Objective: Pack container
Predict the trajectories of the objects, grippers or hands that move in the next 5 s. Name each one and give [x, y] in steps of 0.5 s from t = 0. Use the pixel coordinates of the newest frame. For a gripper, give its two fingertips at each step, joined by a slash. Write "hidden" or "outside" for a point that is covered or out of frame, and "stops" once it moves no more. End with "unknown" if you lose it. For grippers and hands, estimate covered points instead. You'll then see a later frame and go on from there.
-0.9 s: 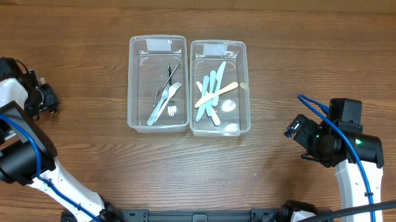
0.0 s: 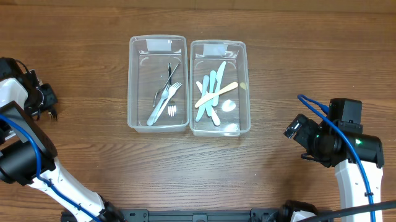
metal fork: [47, 99] [92, 90] [136, 80] [165, 79] [167, 85] stops
robot's left gripper: [50, 105]/[51, 105] [51, 96]/[51, 96] [122, 61]/[122, 61] [162, 82]/[163, 82] [148, 84]/[174, 84] [110, 51]/[149, 50] [67, 49]/[109, 44] [55, 106]/[98, 97] [57, 134]/[98, 124] [62, 146]/[101, 137] [64, 155]/[103, 147]
robot's right gripper: [289, 129]/[315, 148] [289, 129]/[315, 148] [289, 129]/[315, 148] [289, 129]/[315, 148] [289, 127]/[315, 146] [294, 75]/[322, 88] [297, 68]/[332, 74] [294, 129]/[332, 131] [312, 163]/[350, 169] [310, 148]/[347, 153] [304, 155]/[340, 161]

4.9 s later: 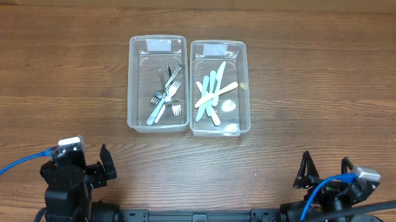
robot's left gripper: [64, 155]/[103, 147] [64, 156]/[103, 147] [64, 156]/[103, 147] [64, 156]/[103, 147] [64, 156]/[103, 147] [64, 156]/[103, 147] [61, 159]/[101, 149] [79, 126]/[117, 126] [92, 123]/[127, 125] stops
robot's right gripper: [306, 152]/[343, 158] [306, 136]/[343, 143] [301, 114]/[336, 120] [279, 125]/[312, 125] [274, 128]/[307, 126] stops

